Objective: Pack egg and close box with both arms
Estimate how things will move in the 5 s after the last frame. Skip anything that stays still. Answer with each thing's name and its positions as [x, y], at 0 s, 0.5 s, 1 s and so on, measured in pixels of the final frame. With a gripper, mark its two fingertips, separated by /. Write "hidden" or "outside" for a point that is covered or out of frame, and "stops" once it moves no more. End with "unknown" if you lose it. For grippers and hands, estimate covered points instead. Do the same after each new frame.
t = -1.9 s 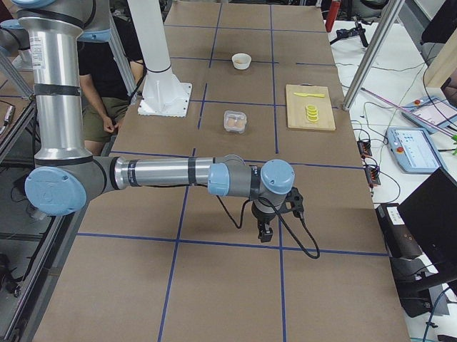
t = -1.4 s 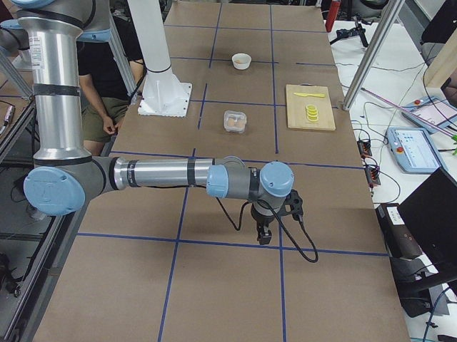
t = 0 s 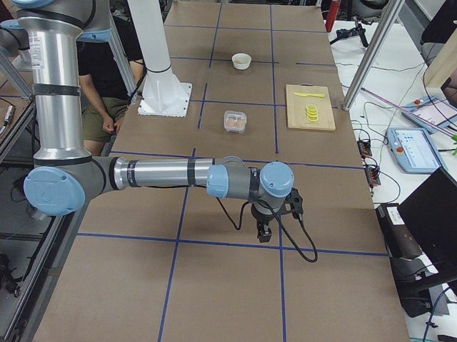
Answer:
robot's left gripper: outside/[257, 0] outside/[257, 0] [262, 0]/[257, 5] [259, 24]/[252, 28] [250, 47]/[240, 48] [246, 53]/[237, 53] [244, 58]/[235, 58] [244, 60]/[236, 61] [243, 62]/[235, 62] stops
robot's right gripper: [256, 212]/[260, 237] [257, 208]/[262, 233] [256, 206]/[261, 230] [257, 204]/[262, 227] [257, 202]/[262, 226] [257, 203]/[262, 227] [256, 203]/[261, 227] [256, 204]/[260, 228] stops

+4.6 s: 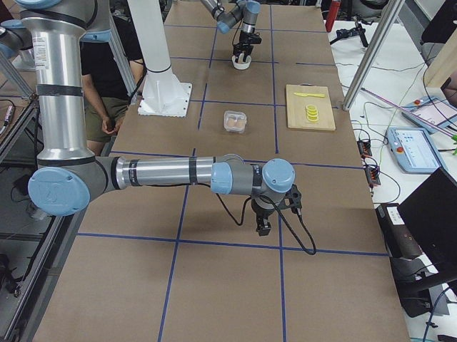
brown egg: [241, 62] [241, 62] [241, 61] [241, 61] [244, 62] [247, 63] [239, 86] [232, 105] [230, 112] [232, 113] [233, 115]
robot's left gripper: [243, 64]/[236, 65] [242, 66]/[235, 66] [241, 66]/[235, 66] [241, 65]/[235, 66] [245, 61]/[240, 61] [248, 64]/[243, 64] [238, 89]/[233, 90] [230, 111]/[225, 113] [231, 115]/[226, 117] [233, 116]/[228, 119] [234, 116]/[229, 118]

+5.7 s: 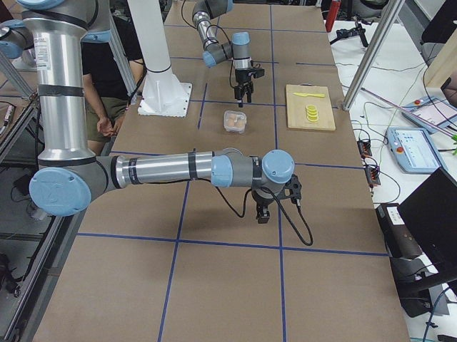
robot's left gripper: [249, 105]/[240, 109] [263, 84]/[254, 88] [275, 65]/[266, 69] [280, 58]/[272, 63] [283, 55]/[275, 60] [283, 46]/[275, 51] [290, 26]/[282, 33] outside/[283, 7] outside/[263, 2] outside/[259, 4] outside/[259, 4]
robot's right gripper: [256, 194]/[259, 218] [255, 166]/[255, 187] [253, 145]/[250, 164] [245, 120]/[241, 135] [245, 93]/[240, 106] [260, 94]/[253, 109] [274, 141]/[270, 161] [288, 205]/[290, 230] [289, 216]/[293, 242] [290, 215]/[294, 241] [294, 212]/[298, 238]

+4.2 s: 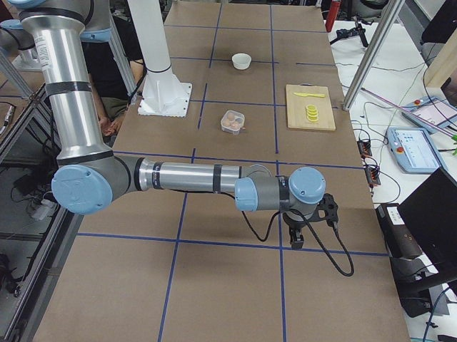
robot's left gripper: outside/[258, 3] outside/[260, 4] outside/[255, 5] [251, 1]/[249, 6] outside/[249, 4] outside/[250, 4] [253, 0]/[251, 5] stops
robot's right gripper: [289, 216]/[293, 242] [292, 213]/[296, 239] [295, 211]/[299, 237] [296, 207]/[301, 233] [290, 205]/[297, 228] [291, 208]/[299, 231] [291, 207]/[298, 231] [271, 217]/[275, 242] [261, 216]/[264, 242] [260, 214]/[263, 239] [250, 222]/[252, 247]

